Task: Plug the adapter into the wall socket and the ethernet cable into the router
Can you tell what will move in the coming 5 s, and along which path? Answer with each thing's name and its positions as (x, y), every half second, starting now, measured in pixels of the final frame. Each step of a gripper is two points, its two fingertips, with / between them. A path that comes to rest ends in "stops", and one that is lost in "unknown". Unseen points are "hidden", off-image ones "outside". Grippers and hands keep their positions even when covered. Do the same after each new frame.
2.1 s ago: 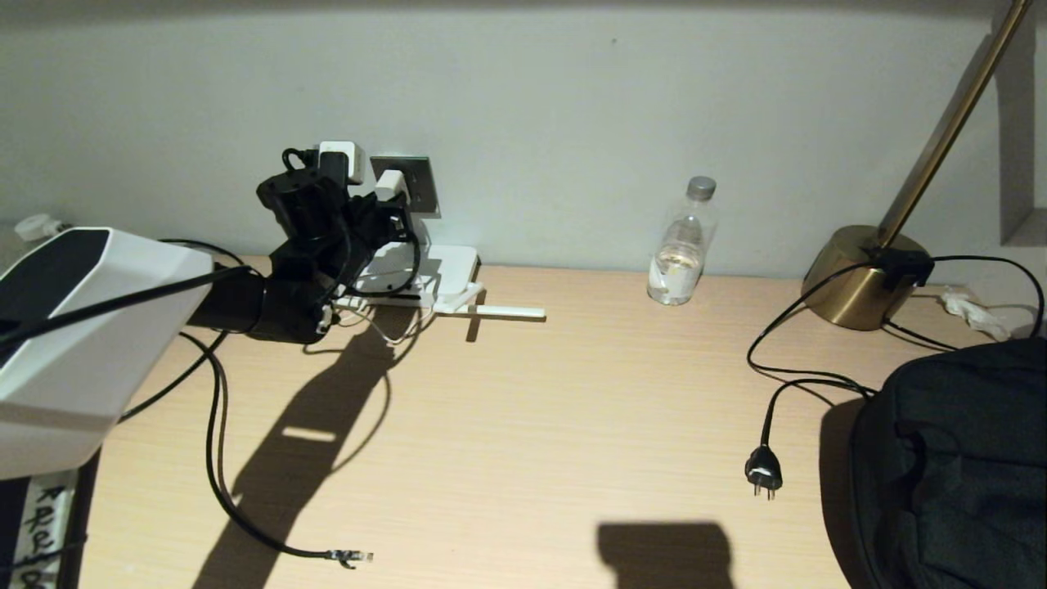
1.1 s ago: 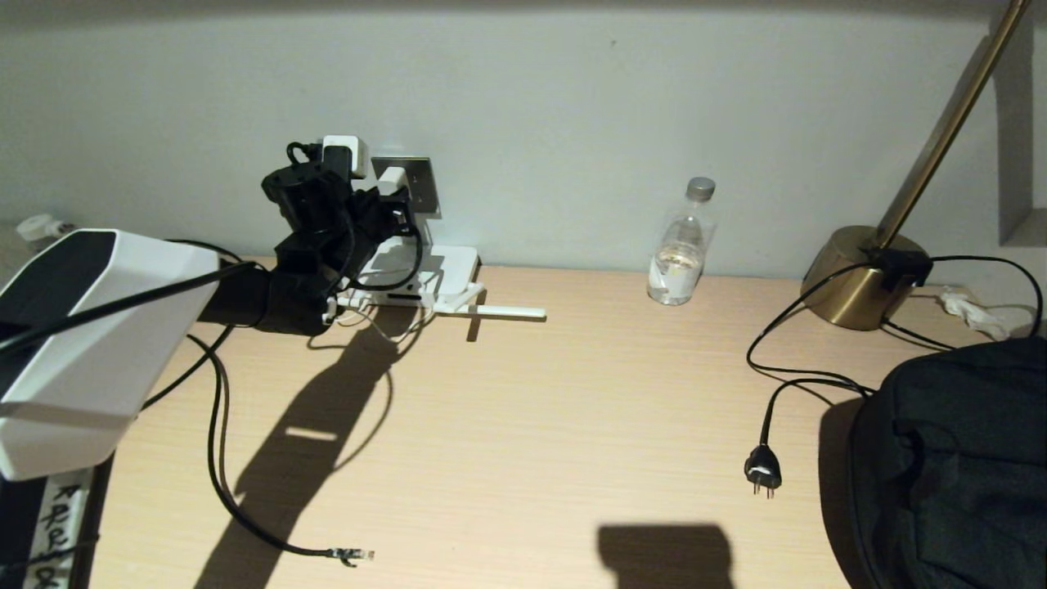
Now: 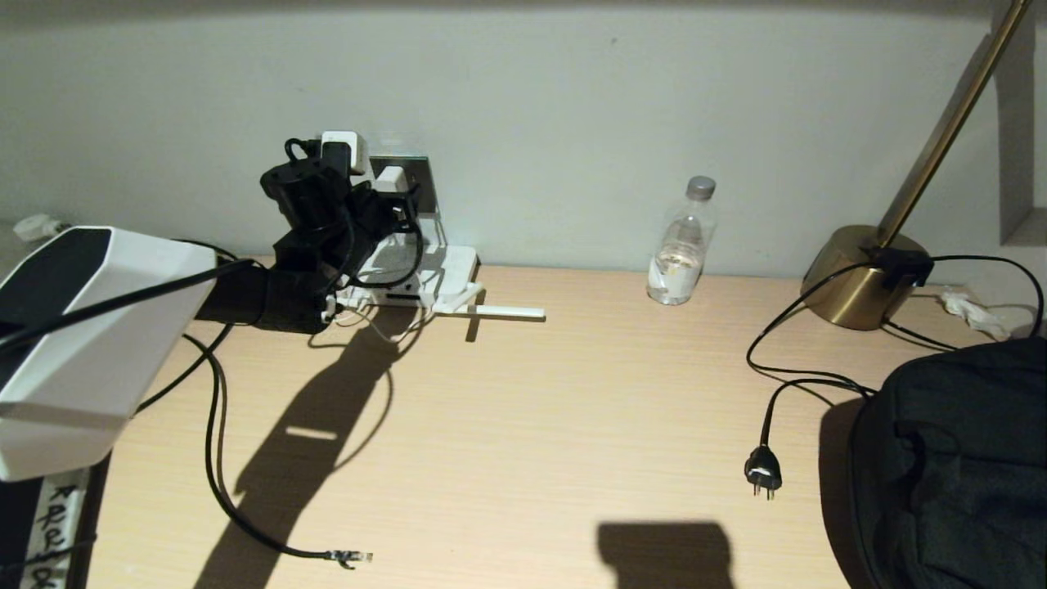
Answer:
robot's left gripper: (380, 172)/(432, 176) (342, 166)/(412, 173) (250, 109)/(315, 116) (228, 317)/(231, 320) outside outside (269, 587)/outside (310, 557)/(309, 561) (320, 533)/outside (340, 502)/outside (341, 497)/outside

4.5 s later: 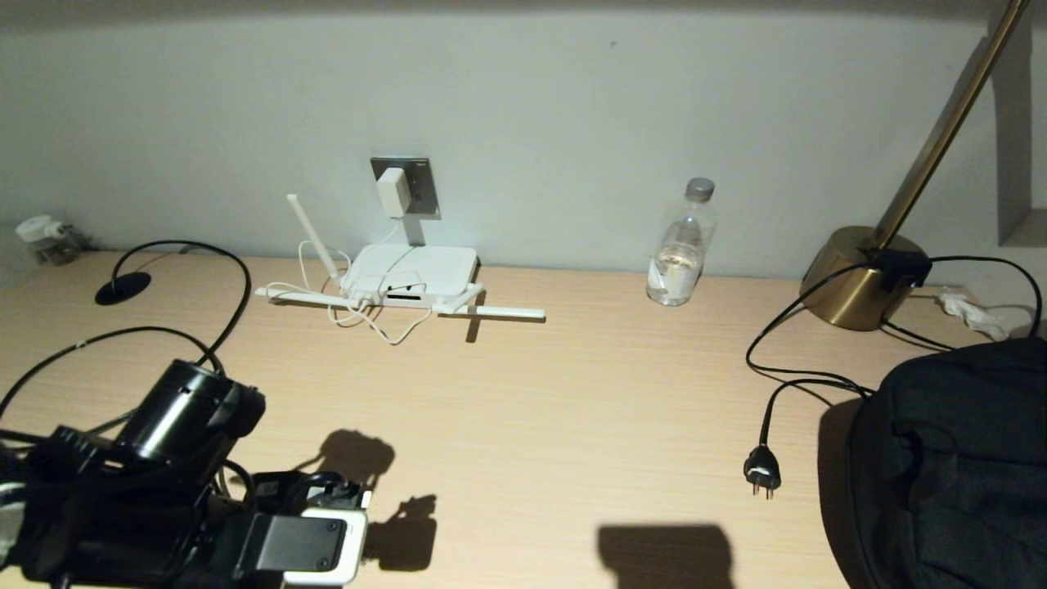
black ethernet cable: (183, 396) (183, 396) (183, 396) (183, 396) (183, 396) (184, 397) (185, 400) (185, 404) (169, 423) stops
robot's left gripper: (342, 500)/outside (338, 498)/outside (335, 492)/outside (341, 490)/outside (343, 492)/outside (341, 502)/outside (329, 548)/(327, 554) (326, 563)/(324, 570) outside outside outside

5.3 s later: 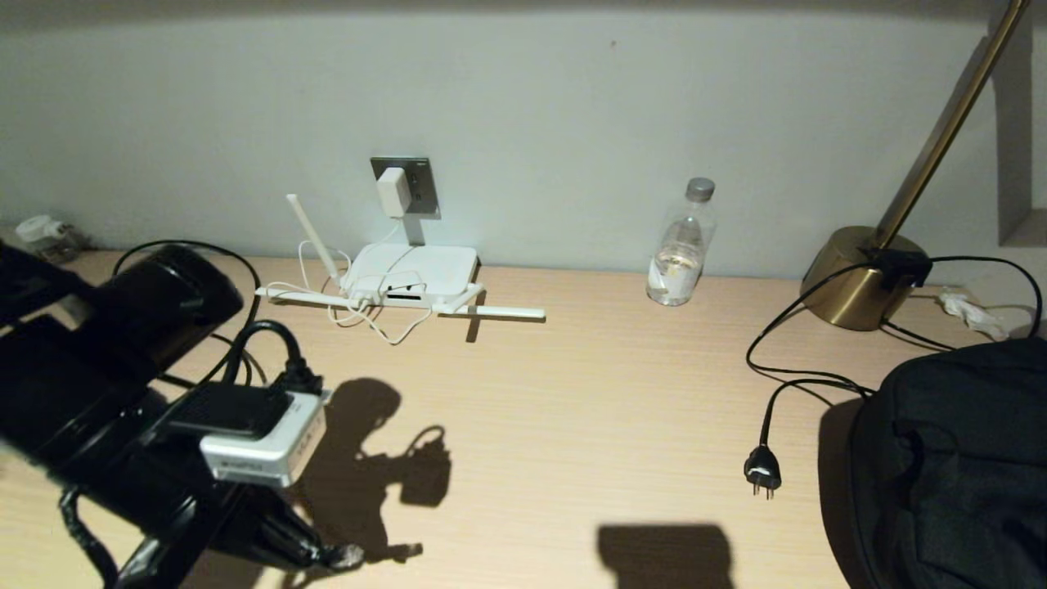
black ethernet cable: (177, 402) (183, 364) (185, 343) (183, 335) (183, 330) (188, 329) (198, 330) (206, 334) stops
robot's left gripper: (320, 553)/(317, 561) (361, 428)/(359, 434) (364, 371)/(362, 376) (365, 346)/(364, 351) (370, 327)/(369, 332) (387, 322)/(386, 328) (398, 332)/(396, 339) (417, 343)/(415, 350) (418, 352)/(416, 359) stops
robot's right gripper: outside (952, 454)/(945, 443) (704, 453)/(685, 404) (538, 389)/(573, 400) (449, 342)/(511, 406) (409, 331)/(478, 394) (386, 323)/(461, 385) (364, 327)/(445, 388) (361, 325)/(442, 384) (369, 331)/(442, 384) (408, 361)/(417, 367)

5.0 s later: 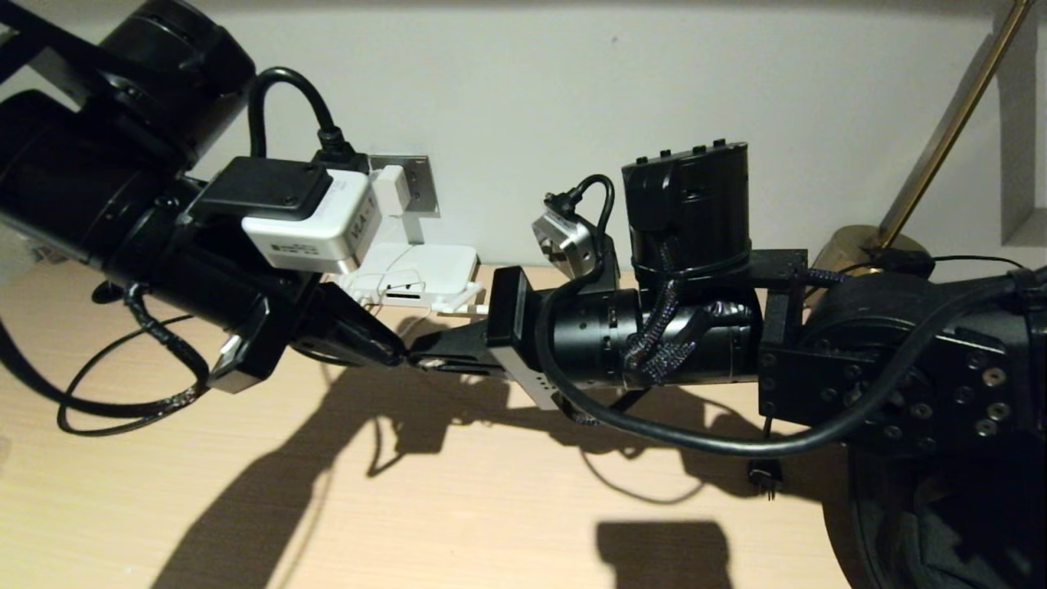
black ethernet cable: (209, 339) (209, 340) (210, 339) (213, 336) (216, 330) (219, 312) (212, 307) (209, 306) (199, 306) stops
robot's left gripper: (416, 354)/(414, 361) (417, 354)/(415, 361) (424, 328)/(406, 390) (428, 251)/(411, 359) (329, 235)/(308, 418) (284, 172)/(306, 392) (317, 141)/(346, 352) (329, 148)/(354, 359) (323, 129)/(352, 348) stops
robot's right gripper: (408, 361)/(417, 367) (407, 371)/(414, 376) (405, 370)/(413, 375) (408, 354)/(414, 362) (413, 335)/(418, 346) (386, 256)/(387, 273) (371, 242)/(373, 259) (363, 241)/(365, 259) (346, 240)/(348, 261) (332, 248)/(335, 269) (333, 250)/(335, 271)

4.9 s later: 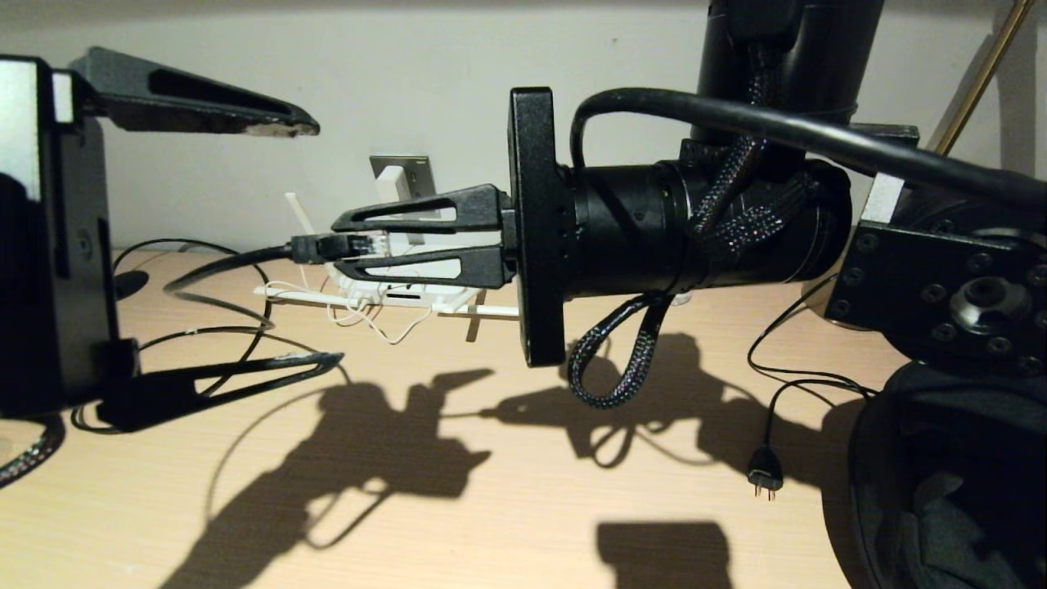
black ethernet cable: (195, 309) (195, 309) (193, 313) (188, 316) (182, 318) (178, 315) stops
robot's left gripper: (323, 123)/(353, 348) (323, 148)/(349, 374) (302, 183)/(331, 411) (278, 96)/(338, 333) (259, 85)/(316, 346) (211, 119)/(253, 438) (206, 120)/(249, 440) (232, 158)/(269, 464) (235, 159)/(273, 462) (245, 165)/(281, 463) (248, 166)/(284, 461)
robot's right gripper: (332, 249)/(335, 271) (333, 250)/(335, 271) (328, 259)/(331, 281) (308, 270)/(312, 295) (305, 279)/(309, 305) (294, 259)/(298, 285) (289, 254)/(293, 280) (284, 242)/(288, 269) (284, 249)/(288, 276) (282, 253)/(287, 281) (283, 259)/(288, 286)

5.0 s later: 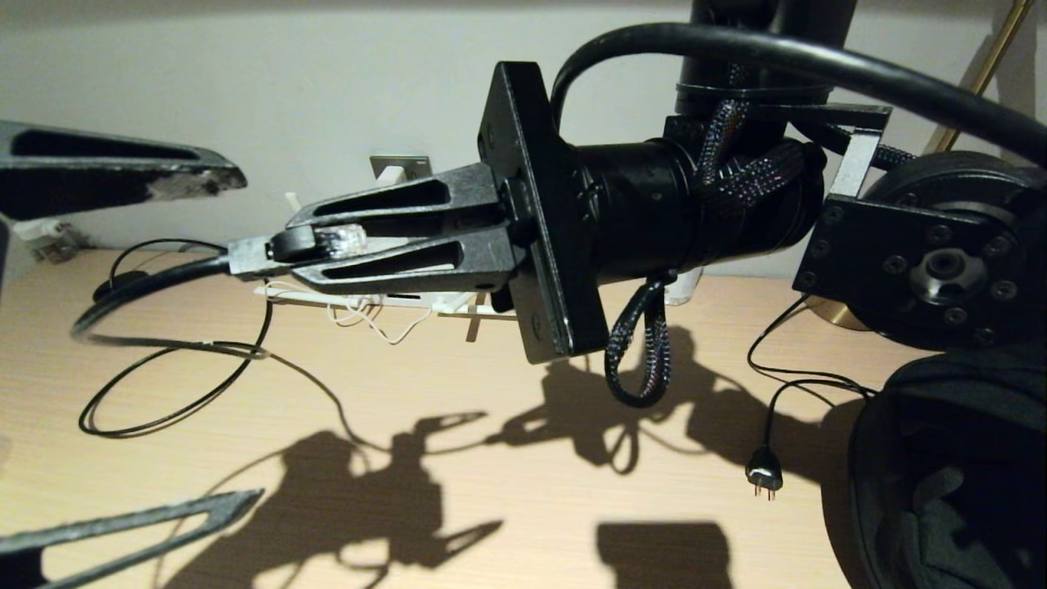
black ethernet cable: (173, 313) (173, 314) (172, 314) (170, 325) (169, 331) (170, 335) (176, 322) (187, 324) (182, 330) (179, 346) (185, 352)
robot's left gripper: (248, 166)/(284, 461) (253, 172)/(289, 464) (264, 200)/(291, 431) (272, 286)/(274, 299) (274, 293)/(276, 306) (272, 305)/(274, 318) (254, 243)/(257, 254) (264, 225)/(268, 230) (247, 240)/(252, 242) (272, 308)/(277, 309) (288, 326)/(293, 328)
robot's right gripper: (283, 259)/(288, 286) (280, 263)/(284, 289) (277, 264)/(282, 291) (275, 272)/(280, 299) (273, 270)/(278, 297) (259, 194)/(287, 359) (382, 134)/(419, 368) (569, 52)/(572, 204) (746, 141)/(745, 146) (933, 111)/(931, 115) (1021, 361)/(1020, 362)

